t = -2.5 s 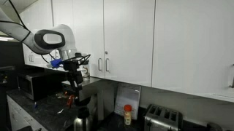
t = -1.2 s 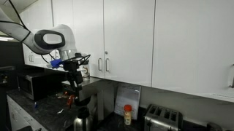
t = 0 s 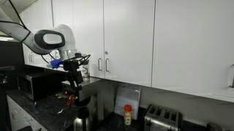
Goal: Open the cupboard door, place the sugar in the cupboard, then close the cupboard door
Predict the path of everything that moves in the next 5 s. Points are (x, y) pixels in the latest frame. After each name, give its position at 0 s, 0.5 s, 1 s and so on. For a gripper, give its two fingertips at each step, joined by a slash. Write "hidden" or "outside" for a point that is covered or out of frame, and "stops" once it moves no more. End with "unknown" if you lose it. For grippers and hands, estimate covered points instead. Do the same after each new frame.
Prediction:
gripper: (80, 90)/(74, 88) (80, 90)/(74, 88) (80, 90)/(74, 88) (80, 90)/(74, 88) (80, 90)/(74, 88) (80, 90)/(74, 88) (81, 89)/(74, 87) (85, 80)/(78, 80) (91, 74)/(83, 74) (98, 71)/(89, 71) (102, 70)/(93, 69)

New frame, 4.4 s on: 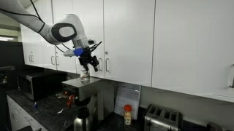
gripper: (97, 71)/(88, 71) (102, 70)/(93, 70) (105, 69)/(96, 69) (108, 68)/(98, 68) (110, 68)/(100, 68) (111, 68)/(101, 68) (110, 68)/(100, 68) (107, 69)/(103, 69) (107, 69)/(106, 69) (106, 69)/(105, 69) (103, 70)/(102, 70)

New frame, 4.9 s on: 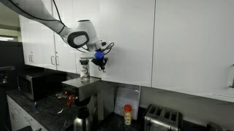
white cupboard door: (127, 42) (125, 42) (123, 43) (122, 43) (121, 44) (120, 45) stops
gripper: (104, 69)/(103, 69) (101, 70)/(100, 70) (99, 72)/(97, 72) (97, 73)/(96, 73) (96, 75)/(95, 74) (96, 77)/(95, 76) (97, 78)/(96, 78) (100, 78)/(96, 78) (104, 76)/(93, 76) (101, 78)/(88, 78) (94, 78)/(81, 78)

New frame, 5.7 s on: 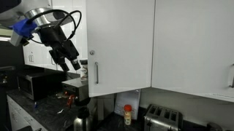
gripper: (79, 69)/(68, 72) (67, 61)/(59, 66) (62, 56)/(55, 62) (60, 55)/(52, 61) (60, 54)/(53, 61) (61, 56)/(56, 63) (69, 58)/(64, 65) (76, 63)/(68, 67) (79, 67)/(71, 70) (83, 71)/(74, 72) (84, 72)/(75, 72)

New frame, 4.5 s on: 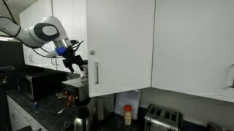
gripper: (83, 70)/(74, 72) (84, 72)/(75, 72) (85, 72)/(75, 73) (87, 73)/(77, 73) (88, 73)/(78, 72) (88, 71)/(78, 70) (88, 71)/(78, 70) (90, 70)/(79, 70) (91, 70)/(80, 70) (90, 71)/(81, 70) (90, 70)/(84, 70)

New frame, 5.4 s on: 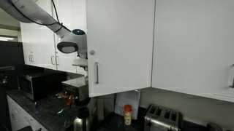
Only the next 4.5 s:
gripper: (92, 71)/(86, 70) (91, 71)/(85, 71) (91, 72)/(85, 72) (93, 72)/(87, 72) (95, 72)/(89, 72) (95, 72)/(89, 73) (95, 72)/(89, 72) (97, 71)/(92, 71) (102, 68)/(97, 69) (105, 65)/(100, 66)

